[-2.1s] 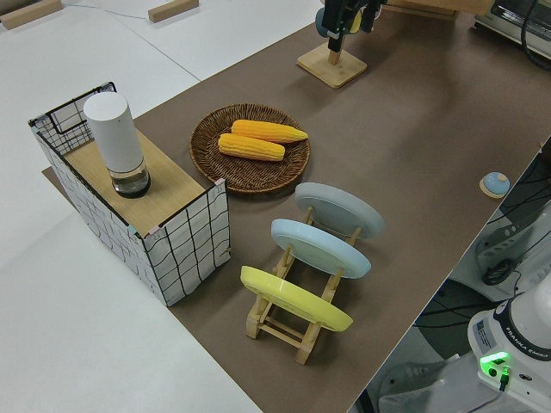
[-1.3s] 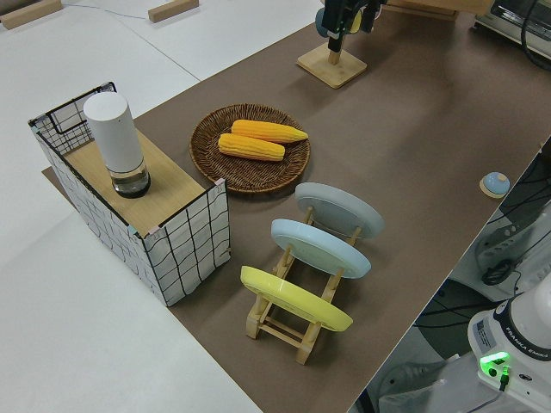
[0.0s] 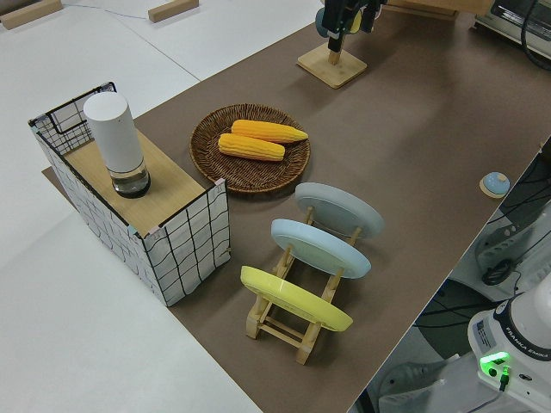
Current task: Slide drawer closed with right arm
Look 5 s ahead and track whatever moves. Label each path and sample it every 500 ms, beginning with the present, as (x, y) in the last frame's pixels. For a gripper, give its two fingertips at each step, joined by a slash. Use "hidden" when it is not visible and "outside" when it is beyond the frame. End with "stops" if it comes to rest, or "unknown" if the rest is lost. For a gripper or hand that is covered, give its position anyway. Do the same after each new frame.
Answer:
right gripper: outside outside outside outside outside (455, 6)/(460, 7) (446, 5)/(451, 6) (438, 4)/(442, 5) (433, 3)/(437, 4) outside outside

